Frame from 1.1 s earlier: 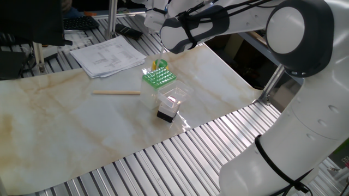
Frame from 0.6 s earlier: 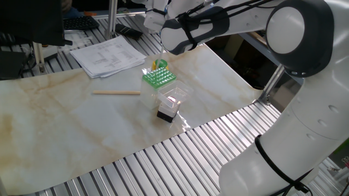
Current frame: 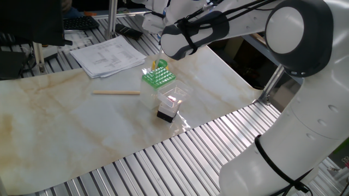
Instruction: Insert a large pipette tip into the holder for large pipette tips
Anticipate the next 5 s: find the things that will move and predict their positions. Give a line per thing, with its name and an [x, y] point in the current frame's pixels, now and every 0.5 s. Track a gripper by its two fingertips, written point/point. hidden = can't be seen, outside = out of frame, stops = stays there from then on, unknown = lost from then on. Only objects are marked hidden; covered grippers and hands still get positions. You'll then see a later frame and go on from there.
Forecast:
gripper: [163, 45]/[161, 45] [163, 46]/[161, 46] [163, 48]/[162, 48] [163, 50]/[162, 49] [163, 52]/[161, 51] [163, 53]/[161, 52] [163, 53]/[161, 52] [163, 53]/[161, 52] [163, 53]/[161, 52] [170, 58]/[152, 51] [171, 59]/[152, 53]

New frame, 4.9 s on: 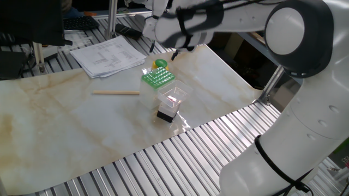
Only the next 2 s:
gripper: [171, 59]/[152, 52] [175, 62]/[155, 59] [178, 62]/[157, 60] [182, 61]/[162, 60] [182, 61]/[162, 60]

